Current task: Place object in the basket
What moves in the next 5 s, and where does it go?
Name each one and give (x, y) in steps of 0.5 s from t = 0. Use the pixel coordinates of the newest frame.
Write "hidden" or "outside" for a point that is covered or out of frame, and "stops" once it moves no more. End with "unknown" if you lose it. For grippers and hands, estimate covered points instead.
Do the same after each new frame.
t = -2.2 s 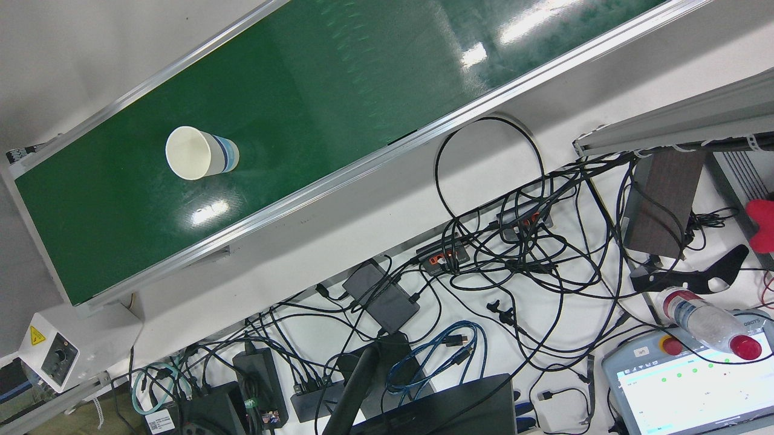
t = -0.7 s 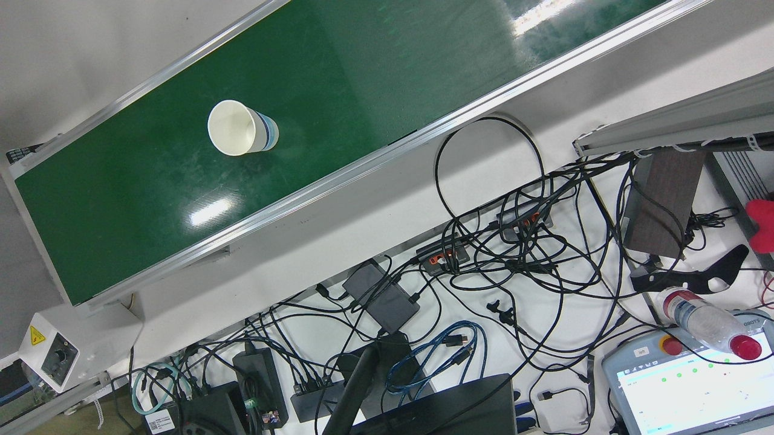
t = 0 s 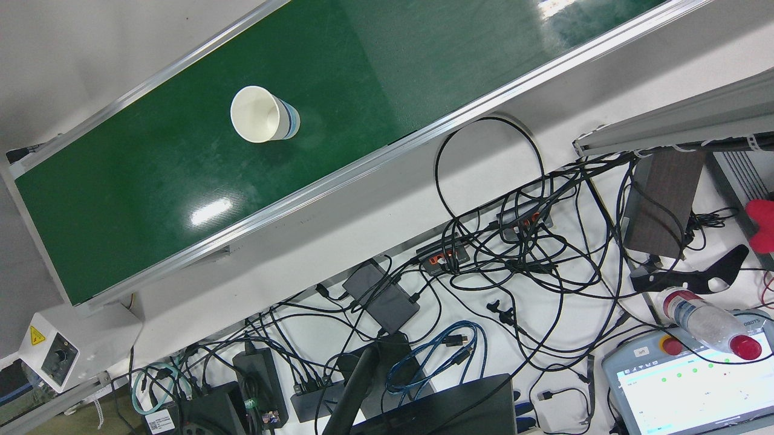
white paper cup: (264, 115) (280, 105) (297, 95) (316, 83) (337, 71) (358, 59) (376, 48) (394, 38) (412, 27) (431, 18) (449, 9)

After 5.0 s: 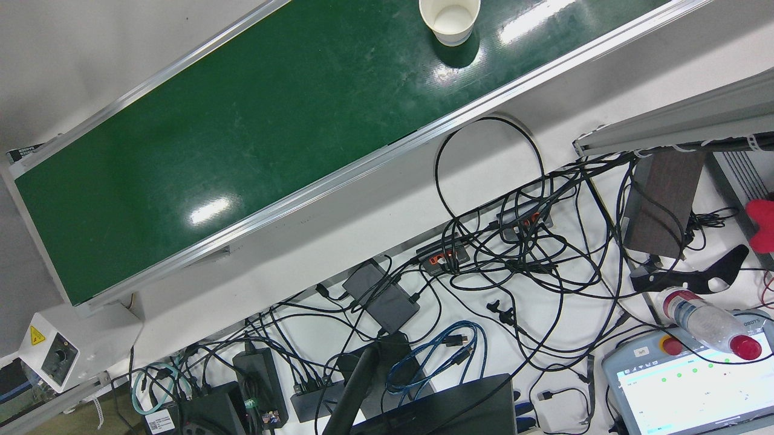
white paper cup: (450, 8) (478, 0) (492, 0) (505, 0) hidden hidden hidden hidden hidden hidden hidden

